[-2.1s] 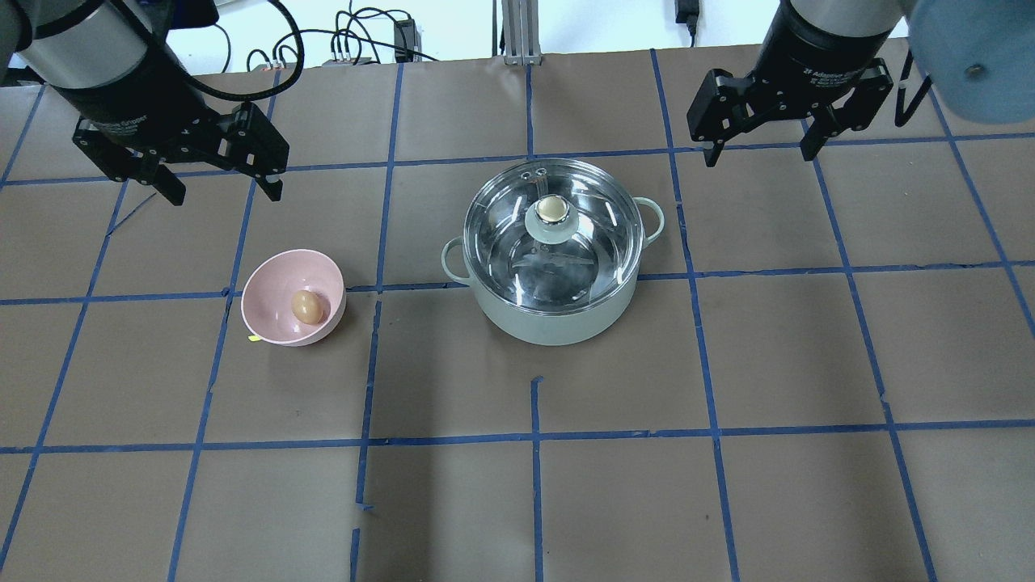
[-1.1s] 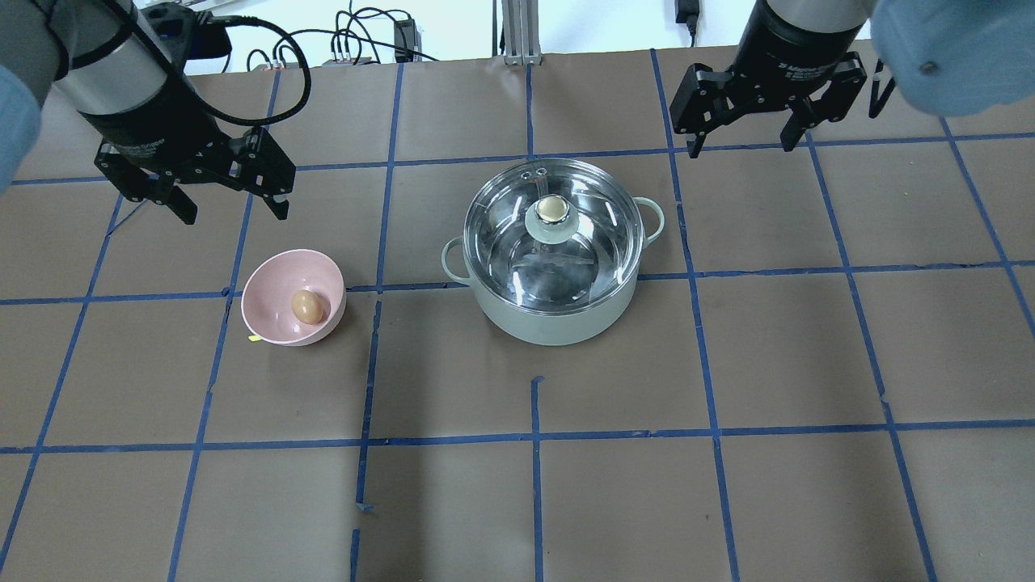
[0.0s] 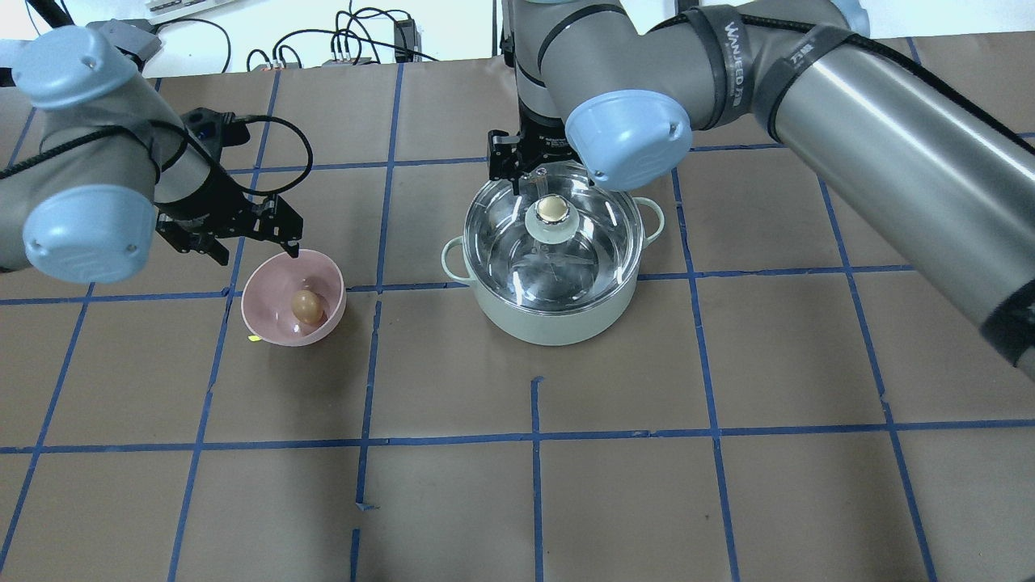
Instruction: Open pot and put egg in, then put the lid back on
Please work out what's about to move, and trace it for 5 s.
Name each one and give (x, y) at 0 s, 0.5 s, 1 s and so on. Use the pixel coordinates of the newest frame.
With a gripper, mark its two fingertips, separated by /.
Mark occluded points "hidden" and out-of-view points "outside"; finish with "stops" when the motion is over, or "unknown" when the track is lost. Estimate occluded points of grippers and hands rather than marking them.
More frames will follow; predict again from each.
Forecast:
glass pot lid with knob: (553, 236) (553, 236) (555, 234) (578, 211) (623, 166) (766, 164) (775, 175) stops
robot's left gripper: (238, 274)/(299, 266) (250, 288)/(308, 279) (259, 296)/(317, 282) (261, 306)/(319, 290) (276, 316)/(332, 296) (276, 316)/(332, 294) (274, 316)/(329, 292) (269, 316)/(324, 293) (272, 313)/(325, 291) stops
robot's right gripper: (524, 201)/(589, 194) (527, 212)/(586, 206) (538, 215)/(577, 210) (534, 181)/(572, 177) (657, 116)/(702, 117) (757, 134)/(805, 138) (759, 142)/(807, 146) stops

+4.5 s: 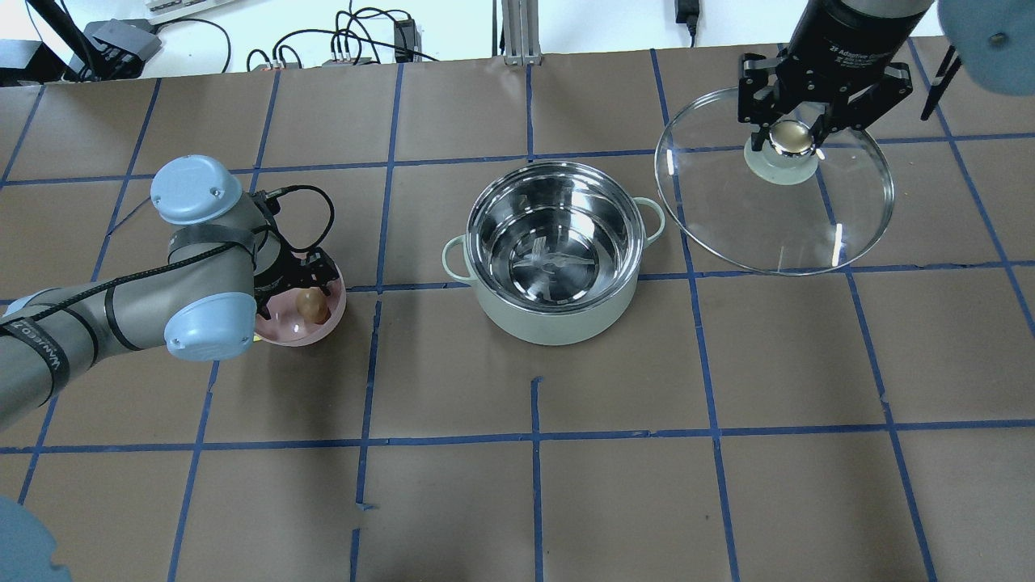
brown egg: (312, 302) (308, 304) (304, 306) (302, 306) (300, 299) (296, 279) (315, 246) (396, 212) (489, 200) (506, 218) (504, 234)
robot's left gripper: (272, 313)/(326, 291) (278, 311)/(327, 291) (288, 309)/(319, 296) (291, 307)/(317, 297) (289, 300)/(315, 289) (282, 269)/(309, 259) (321, 219)/(350, 211) (409, 189)/(440, 184) (478, 188)/(508, 186) (496, 204)/(525, 203) (493, 220)/(522, 222)

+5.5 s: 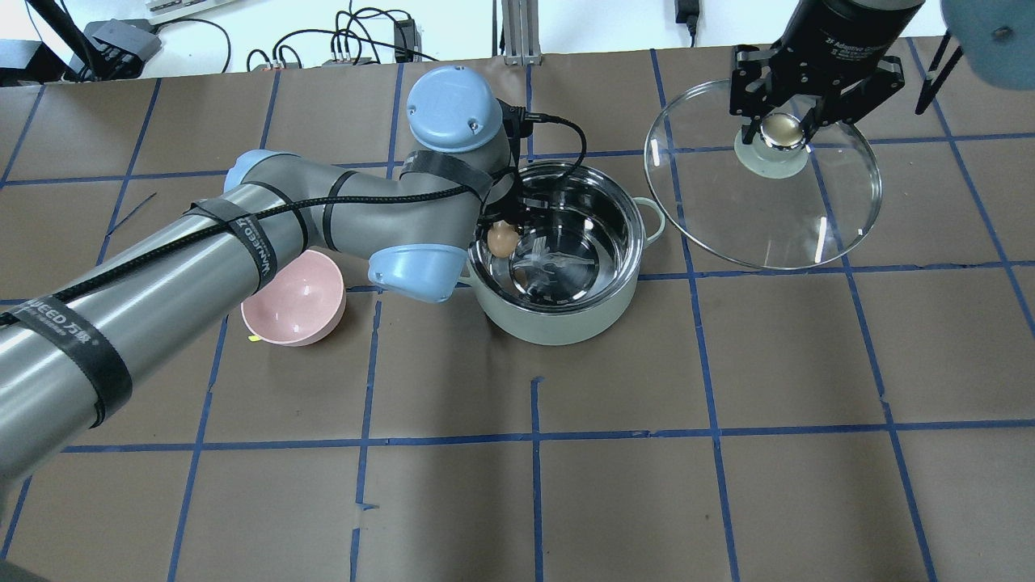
glass pot lid with knob: (763, 173) (761, 175) (757, 176) (708, 175) (639, 193) (578, 213) (562, 224) (560, 226) stops
robot's left gripper: (492, 221)/(521, 223) (497, 213)/(526, 215) (495, 196)/(527, 198) (432, 165)/(488, 165) (309, 185)/(382, 180) (216, 194)/(303, 184) (197, 200)/(287, 192) (186, 194)/(278, 184) (176, 189)/(265, 178) stops
robot's right gripper: (748, 140)/(796, 145) (747, 139)/(795, 144) (741, 143)/(787, 145) (694, 149)/(737, 146) (619, 162)/(658, 156) (549, 183)/(586, 180) (545, 200)/(581, 197) (541, 203)/(577, 202) stops

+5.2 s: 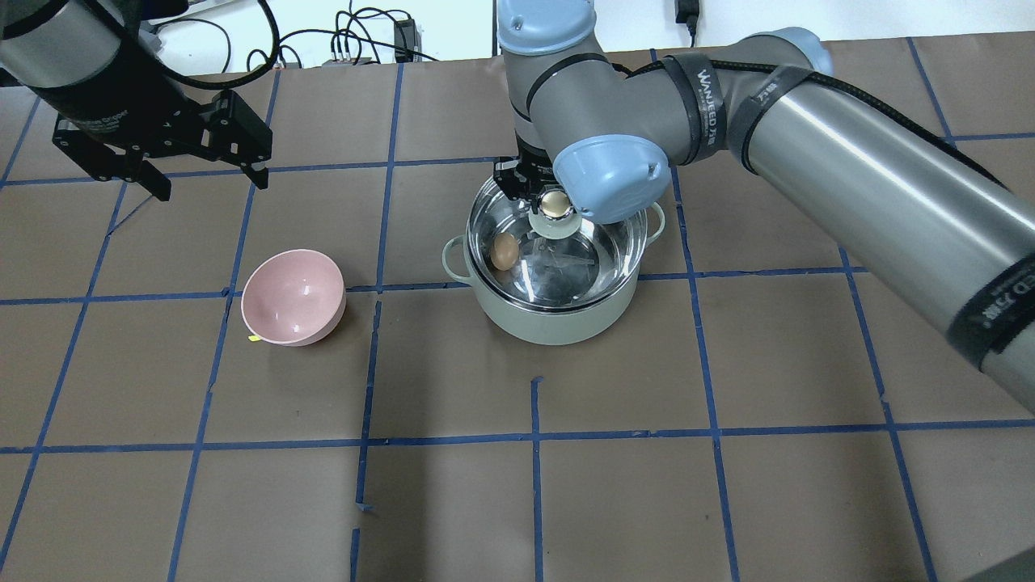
robot's right gripper: (541, 208)/(576, 207) (542, 208)/(577, 208) (541, 209)/(576, 209) (541, 209)/(576, 209) (541, 209)/(576, 208) (541, 209)/(576, 209) (539, 210)/(575, 210) (539, 213)/(574, 212) (539, 213)/(575, 212) (524, 197)/(589, 195) (572, 159)/(649, 160)

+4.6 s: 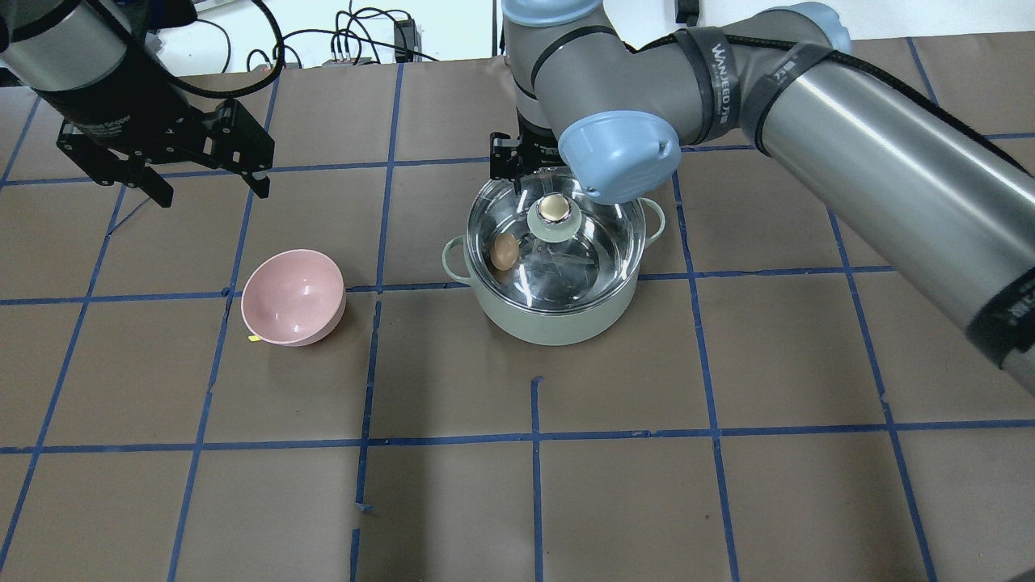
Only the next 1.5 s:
robot's right gripper: (525, 188)/(593, 186) (607, 152)/(689, 154) (714, 119)/(807, 123) (721, 120)/(816, 125)

